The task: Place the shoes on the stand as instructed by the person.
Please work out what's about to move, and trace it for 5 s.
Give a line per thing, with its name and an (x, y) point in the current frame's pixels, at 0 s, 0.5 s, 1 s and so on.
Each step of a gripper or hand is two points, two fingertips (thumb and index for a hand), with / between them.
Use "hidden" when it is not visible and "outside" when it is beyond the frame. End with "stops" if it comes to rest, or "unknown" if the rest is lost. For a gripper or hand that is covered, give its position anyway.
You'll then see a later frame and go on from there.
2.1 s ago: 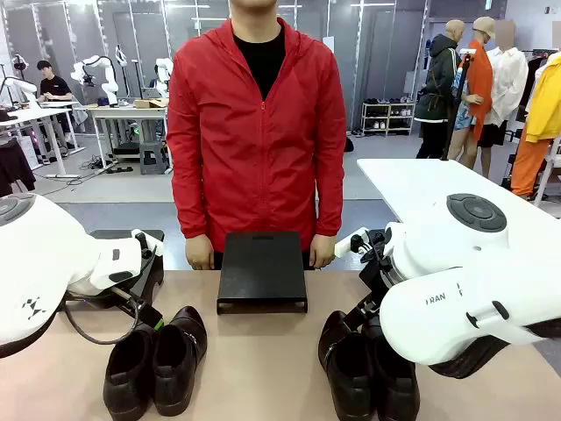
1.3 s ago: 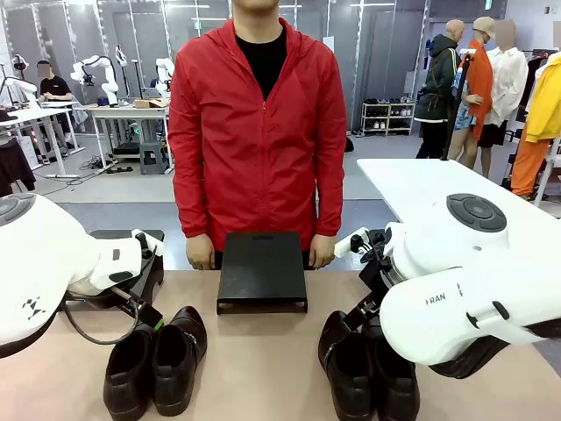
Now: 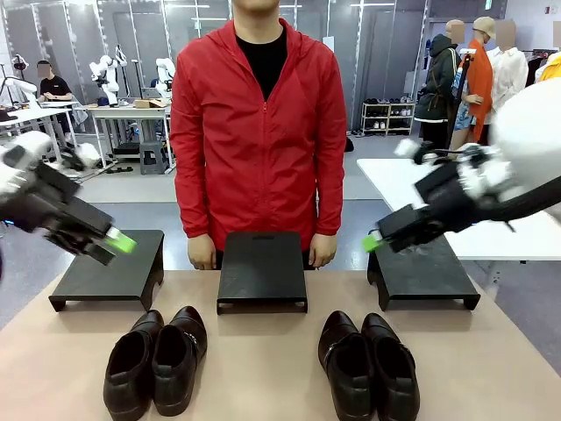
hand on the left: (215, 268)/(209, 270) (215, 268)/(209, 270) (216, 268)/(209, 270) (218, 266)/(213, 269) (227, 258)/(223, 263) (223, 244)/(216, 252) (186, 214)/(168, 224) (164, 195)/(140, 209) (165, 194)/(142, 210) (167, 193)/(145, 211) (172, 191)/(149, 211)
hand on the right: (310, 264)/(316, 267) (311, 264)/(317, 267) (312, 264)/(317, 267) (314, 264)/(319, 267) (324, 265)/(330, 269) (332, 264)/(337, 267) (315, 255)/(321, 258) (306, 251)/(312, 253) (307, 252)/(313, 255) (311, 254)/(316, 258) (323, 258)/(327, 261)
robot's left gripper: (131, 250)/(114, 260) (0, 213)/(19, 247) outside outside outside outside outside outside outside outside outside
robot's right gripper: (390, 250)/(363, 247) (495, 252)/(486, 230) outside outside stops

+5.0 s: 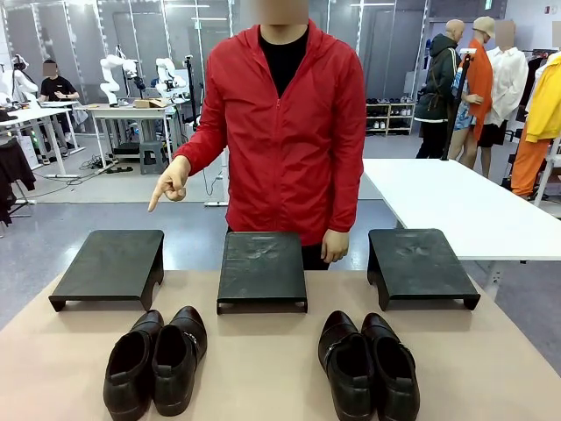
black leather shoe: (131, 367) (131, 367) (131, 367) (131, 367) (131, 367) (131, 367) (131, 367) (131, 367) (131, 366) (125, 351) (104, 291)
black leather shoe: (179, 360) (179, 360) (179, 360) (179, 360) (179, 360) (179, 360) (179, 360) (179, 360) (178, 360) (171, 346) (151, 288)
robot's left gripper: outside (89, 251)/(64, 285) (150, 313)/(108, 331) (151, 338)/(107, 347) (162, 334)/(121, 338) (172, 331)/(132, 335) (177, 339)/(135, 345) (164, 357)/(146, 359) (157, 371)/(150, 371) (147, 358)/(143, 358) (130, 287)/(125, 287)

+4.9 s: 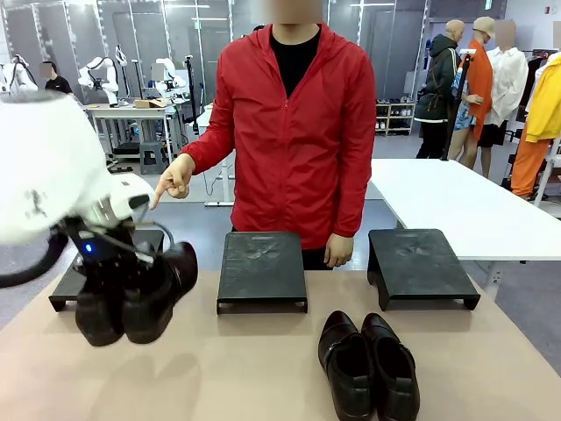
black leather shoe: (111, 296) (73, 272) (73, 278) (58, 254) (56, 238) (73, 240) (82, 248) (86, 251) (90, 253) stops
black leather shoe: (159, 293) (122, 267) (121, 273) (103, 252) (96, 237) (110, 239) (116, 246) (119, 249) (123, 252) stops
hand on the left: (174, 189)/(151, 209) (174, 188)/(150, 208) (173, 187)/(150, 207) (172, 185)/(150, 204) (172, 184)/(150, 203) (173, 183)/(150, 203) (171, 183)/(147, 201) (172, 181)/(149, 200) (173, 180)/(152, 198) (183, 186)/(165, 200) (216, 221)/(207, 223)
robot's left gripper: (134, 297)/(131, 297) (95, 268)/(91, 268) (96, 275)/(92, 275) (83, 257)/(79, 256) (66, 237)/(63, 237) (87, 244)/(84, 244) (95, 253)/(92, 253) (100, 252)/(97, 252) (108, 256)/(98, 255) (114, 250)/(90, 248) (115, 246)/(84, 244)

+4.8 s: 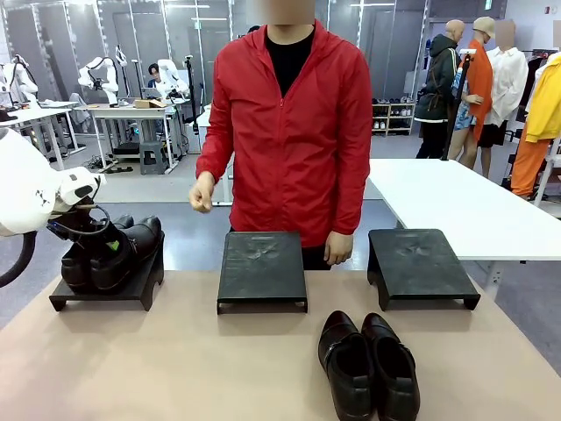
hand on the left: (208, 209)/(196, 208) (228, 240)/(224, 245) (226, 248)/(221, 252) (230, 248)/(224, 253) (261, 246)/(254, 252) (262, 253)/(255, 258) (243, 263)/(236, 268) (224, 271)/(217, 276) (210, 273)/(202, 278) stops
hand on the right: (325, 260)/(330, 264) (324, 255)/(330, 260) (321, 249)/(326, 253) (328, 249)/(332, 253) (348, 253)/(352, 257) (351, 251)/(355, 254) (355, 137)/(362, 135) (357, 65)/(369, 61) (353, 157)/(376, 167) (351, 196)/(377, 214) (350, 196)/(376, 215)
robot's left gripper: (115, 246)/(87, 244) (112, 246)/(79, 244) (115, 248)/(82, 246) (114, 240)/(81, 239) (70, 193)/(39, 205) outside outside outside stops

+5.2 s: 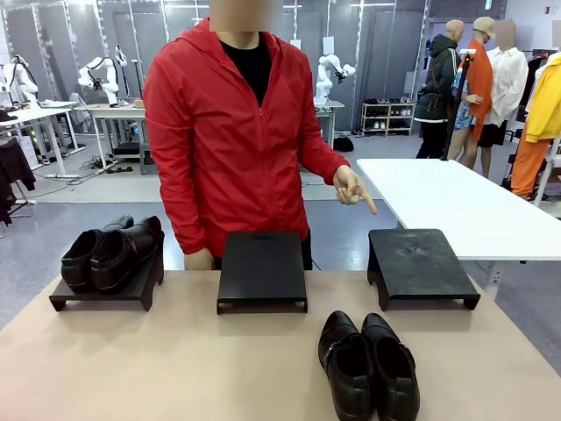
black leather shoe: (346, 367) (346, 367) (346, 367) (346, 367) (346, 367) (346, 367) (347, 367) (353, 357) (383, 324) (437, 274) (438, 244)
black leather shoe: (391, 369) (391, 369) (391, 369) (391, 369) (391, 369) (391, 369) (391, 369) (397, 361) (429, 328) (486, 277) (484, 245)
hand on the left: (212, 274)/(203, 279) (218, 270)/(211, 275) (224, 266)/(219, 271) (228, 262)/(224, 268) stops
hand on the right: (350, 195)/(376, 213) (353, 191)/(378, 211) (357, 187)/(380, 210) (359, 185)/(381, 209) (359, 185)/(381, 209) (359, 185)/(381, 210) (357, 185)/(381, 210) (357, 185)/(381, 208) (357, 182)/(383, 205) stops
robot's right gripper: outside (478, 258)/(442, 234) (437, 296)/(391, 284) (417, 338)/(369, 330) (398, 365)/(351, 359) (371, 379)/(370, 379) (375, 383)/(368, 382) (375, 379)/(370, 379) (409, 335)/(404, 334) (471, 287)/(466, 287) (470, 254)/(466, 254)

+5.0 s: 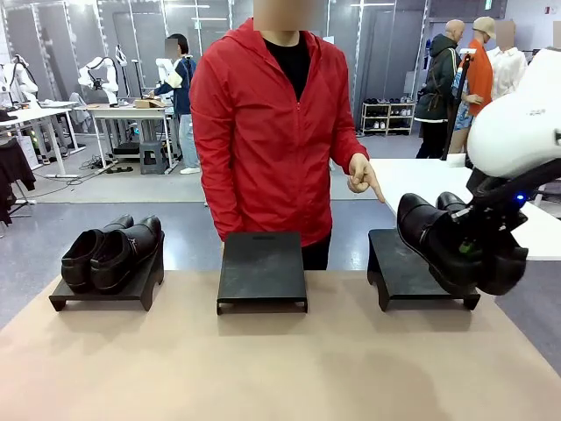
black leather shoe: (438, 244) (427, 239) (426, 244) (422, 244) (417, 249) (415, 245) (412, 242) (411, 244) (410, 247) stops
black leather shoe: (484, 245) (466, 240) (465, 245) (459, 245) (452, 249) (450, 246) (445, 244) (444, 246) (443, 250) stops
hand on the right: (355, 181)/(383, 202) (352, 179)/(381, 200) (349, 178)/(380, 199) (348, 177)/(380, 199) (347, 177)/(378, 199) (345, 177)/(377, 199) (346, 177)/(378, 198) (348, 177)/(380, 198) (349, 178)/(381, 199) (348, 180)/(379, 200) (342, 191)/(365, 205)
robot's right gripper: (470, 254)/(466, 254) (453, 249)/(449, 249) (452, 253)/(448, 253) (450, 255)/(446, 255) (440, 260)/(436, 261) (438, 256)/(434, 256) (434, 254)/(430, 254) (432, 256)/(429, 256) (432, 256)/(426, 256) (447, 250)/(414, 249) (449, 246)/(415, 246)

